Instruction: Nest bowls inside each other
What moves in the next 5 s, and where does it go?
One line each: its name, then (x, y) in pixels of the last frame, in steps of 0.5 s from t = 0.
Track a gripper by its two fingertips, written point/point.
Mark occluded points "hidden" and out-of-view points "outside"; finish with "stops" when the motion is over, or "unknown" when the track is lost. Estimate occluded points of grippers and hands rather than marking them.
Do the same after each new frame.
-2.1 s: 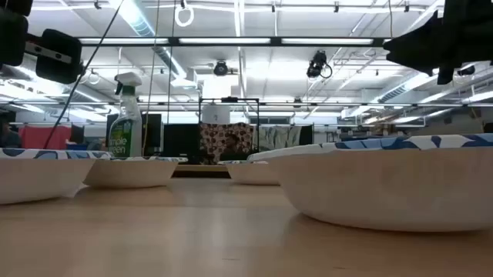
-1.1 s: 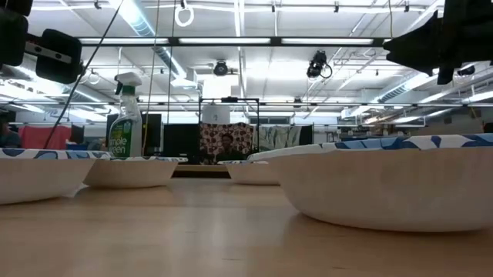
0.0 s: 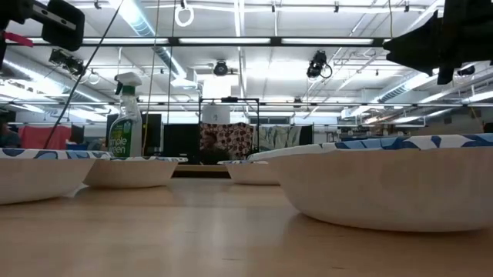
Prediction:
blue-patterned paper bowl: (270, 172) (270, 172) (270, 172) (270, 172) (270, 172) (270, 172) (270, 172) (270, 172) (269, 171) (267, 168) (254, 143)
robot's left gripper: outside (115, 16)/(113, 14) (143, 35)/(143, 33) (168, 58)/(169, 56) (191, 118)/(199, 110) (219, 134)/(228, 127) (214, 151)/(220, 146) (204, 162)/(208, 160) (214, 174)/(215, 176) (220, 172)/(219, 174) (216, 138)/(215, 139)
robot's right gripper: (384, 45)/(386, 56) (383, 37)/(385, 48) (378, 25)/(377, 38) (348, 71)/(353, 76) (328, 108)/(336, 115) (327, 138)/(336, 142) (318, 150)/(321, 151) (317, 167)/(317, 167) (313, 170)/(314, 170) (306, 166)/(306, 166) (292, 146)/(293, 147)

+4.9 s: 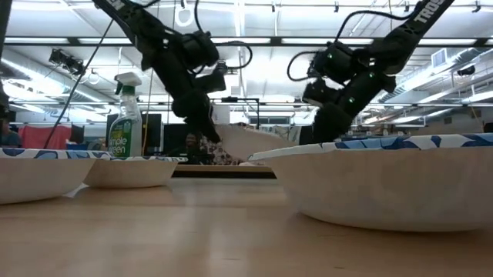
blue-patterned paper bowl: (258, 146) (230, 125) (182, 115) (131, 138) (124, 164) (124, 164) (124, 164) (124, 164) (124, 164) (125, 164) (132, 165)
robot's left gripper: (219, 141)/(218, 141) (189, 132)/(186, 132) (134, 119)/(129, 120) (68, 134)/(62, 140) (80, 124)/(74, 129) (99, 132)/(95, 136) (157, 122)/(157, 123) (201, 143)/(202, 144) (157, 135)/(151, 131) (115, 167)/(106, 167) (116, 178)/(108, 181)
robot's right gripper: (298, 151)/(298, 153) (270, 117)/(270, 120) (223, 110)/(223, 113) (193, 139)/(195, 138) (195, 126)/(197, 128) (193, 129)/(194, 130) (254, 123)/(256, 127) (320, 128)/(327, 130) (313, 130)/(318, 134) (299, 128)/(301, 133) (291, 139)/(294, 143)

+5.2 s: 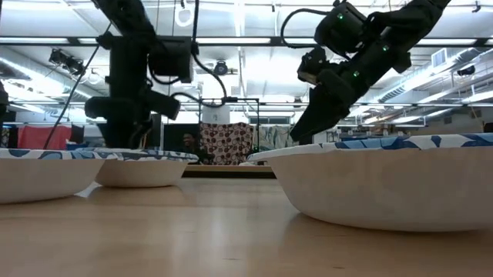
blue-patterned paper bowl: (22, 175) (22, 175) (22, 175) (22, 175) (26, 175) (31, 175) (39, 176) stops
robot's left gripper: (130, 168)/(123, 170) (100, 127)/(95, 124) (38, 146)/(41, 144) (17, 146)/(11, 132) (44, 158)/(42, 156) (11, 160)/(1, 149) outside (59, 149)/(48, 151) (70, 153)/(60, 158) (97, 131)/(89, 133) (184, 143)/(183, 144)
robot's right gripper: (291, 135)/(293, 140) (245, 123)/(248, 129) (215, 116)/(217, 121) (215, 116)/(216, 121) (206, 112)/(208, 117) (216, 155)/(217, 155) (211, 145)/(213, 146) (218, 164)/(221, 164) (202, 153)/(206, 155) (195, 133)/(199, 137) (277, 129)/(282, 129)

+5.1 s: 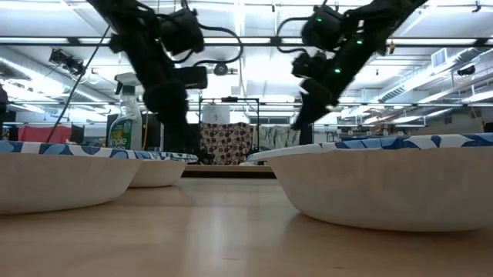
blue-patterned paper bowl: hidden hidden hidden hidden (310, 172) (310, 172) (310, 172) (293, 172) (294, 172) (295, 163) (278, 147)
robot's left gripper: (192, 145)/(192, 146) (238, 149)/(239, 150) (246, 154)/(248, 154) (232, 164)/(232, 164) (234, 158)/(233, 160) (236, 125)/(235, 130) (232, 154)/(231, 155) (232, 174)/(229, 176) (221, 179)/(219, 181) (235, 173)/(232, 175) (216, 156)/(212, 157)
robot's right gripper: (295, 130)/(301, 130) (344, 164)/(352, 161) (364, 186)/(371, 182) (313, 157)/(317, 160) (349, 146)/(354, 145) (367, 155)/(372, 155) (370, 175)/(373, 174) (335, 177)/(339, 179) (340, 174)/(344, 176) (327, 173)/(329, 175) (304, 149)/(307, 153)

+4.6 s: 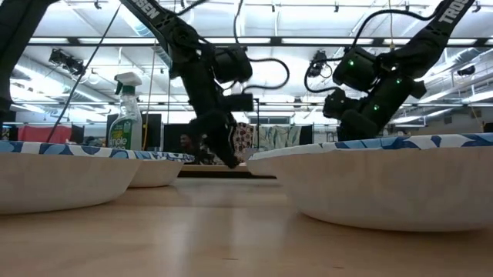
blue-patterned paper bowl: (132, 167) (132, 167) (132, 167) (132, 167) (132, 167) (132, 167) (132, 167) (132, 167) (132, 167) (127, 167) (122, 166)
blue-patterned paper bowl: (133, 172) (133, 172) (133, 172) (133, 172) (133, 172) (133, 172) (133, 172) (133, 172) (133, 172) (128, 171) (123, 171)
blue-patterned paper bowl: (295, 162) (274, 143) (253, 125) (232, 129) (196, 121) (148, 125) (139, 142) (139, 142) (139, 142) (132, 144) (126, 145)
robot's left gripper: (236, 165)/(233, 167) (211, 157)/(206, 158) (203, 138)/(200, 138) (187, 134)/(182, 136) (146, 127)/(142, 128) (95, 134)/(89, 137) (76, 134)/(69, 137) (93, 121)/(88, 121) (147, 111)/(146, 108) (161, 123)/(162, 124) (144, 120)/(144, 122)
robot's right gripper: (326, 170)/(328, 172) (298, 141)/(301, 147) (290, 128)/(293, 134) (267, 137)/(269, 141) (230, 128)/(232, 132) (189, 139)/(191, 141) (200, 151)/(202, 150) (215, 162)/(216, 160) (235, 178)/(236, 176) (239, 178)/(239, 175) (249, 170)/(248, 169)

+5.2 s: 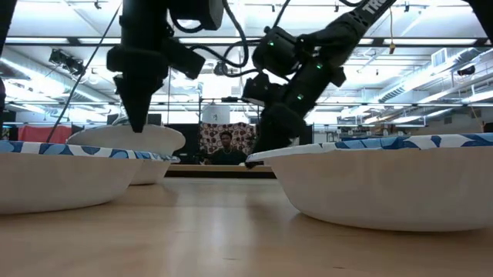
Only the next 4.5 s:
blue-patterned paper bowl: (126, 145) (126, 145) (126, 145) (124, 144) (124, 141) (128, 137) (134, 134) (129, 143) stops
robot's left gripper: (139, 129)/(137, 132) (134, 122)/(134, 126) (123, 136)/(122, 142) (121, 126)/(121, 132) (109, 121)/(107, 127) (124, 111)/(122, 118) (134, 107)/(131, 111) (115, 125)/(112, 129) (124, 113)/(115, 127) (127, 115)/(125, 119)
robot's right gripper: (248, 167)/(247, 165) (250, 157)/(250, 156) (249, 156)/(249, 156) (249, 155)/(248, 155) (248, 155)/(248, 155) (248, 155)/(248, 155) (248, 154)/(247, 155) (248, 154)/(247, 155) (246, 151)/(245, 153) (246, 149)/(244, 153)

